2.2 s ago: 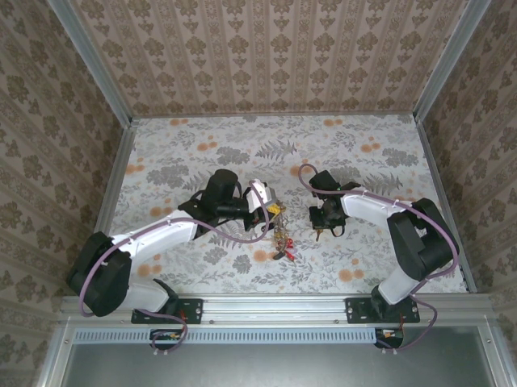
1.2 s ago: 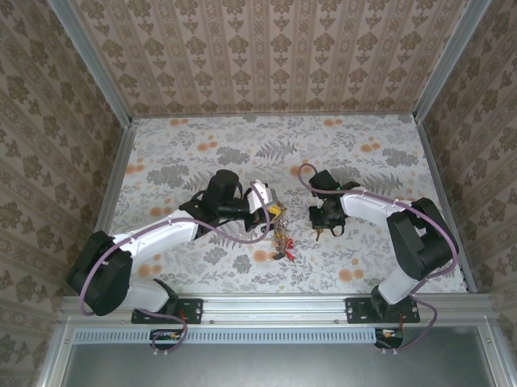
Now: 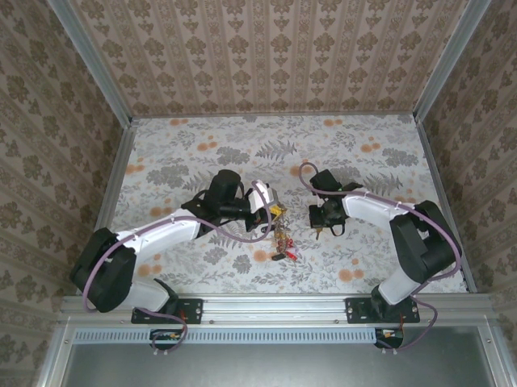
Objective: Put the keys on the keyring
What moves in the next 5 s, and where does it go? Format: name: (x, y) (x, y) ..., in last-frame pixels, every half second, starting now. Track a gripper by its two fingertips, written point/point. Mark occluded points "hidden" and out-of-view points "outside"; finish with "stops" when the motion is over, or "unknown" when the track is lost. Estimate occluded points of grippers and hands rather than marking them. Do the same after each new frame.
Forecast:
key with red tag: (316, 225) (312, 217) (302, 210) (298, 212) (296, 212) (297, 212) (294, 212) (290, 211) stops
robot's right gripper: (318, 222)/(318, 222) (312, 210)/(312, 210) (303, 206)/(303, 205) (298, 208)/(298, 208) (296, 207)/(297, 207) (299, 205)/(299, 205) (296, 207)/(296, 206) (290, 206)/(290, 205) (285, 206)/(285, 205) (284, 204)/(284, 203) (289, 201)/(289, 201)

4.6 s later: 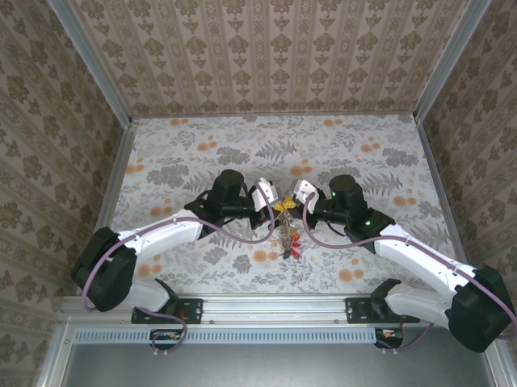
robot's right gripper: (284, 203)/(285, 202) (289, 201)/(289, 201) (294, 199)/(298, 193) (291, 209)/(294, 201) (290, 212)/(291, 205) (289, 211)/(290, 206) (289, 210)/(289, 210) (291, 211)/(291, 211) (291, 211)/(291, 211) (292, 211)/(292, 210) (291, 210)/(292, 206)

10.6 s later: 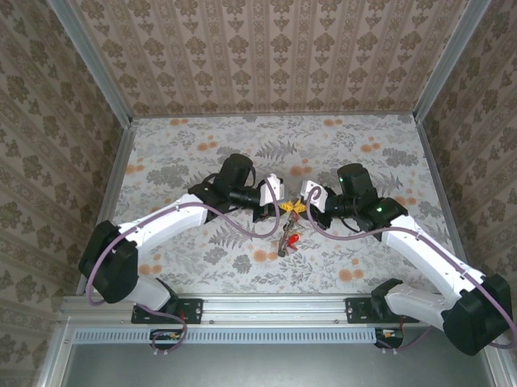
robot's right gripper: (295, 209)/(295, 208) (294, 213)/(295, 207) (298, 209)/(299, 207) (297, 210)/(299, 207) (303, 205)/(310, 192) (299, 207)/(301, 197) (295, 208)/(297, 201) (294, 206)/(294, 204) stops

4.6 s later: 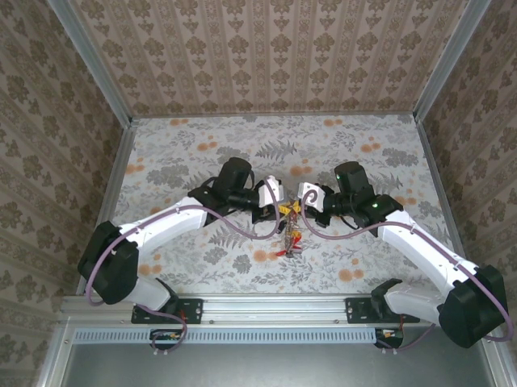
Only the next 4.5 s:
robot's right gripper: (294, 208)/(294, 207) (294, 208)/(294, 207) (294, 208)/(295, 207) (299, 217)/(299, 216) (300, 215)/(303, 207) (295, 213)/(298, 205) (298, 209)/(298, 208) (299, 212)/(299, 211) (305, 213)/(307, 208) (296, 206)/(297, 201)

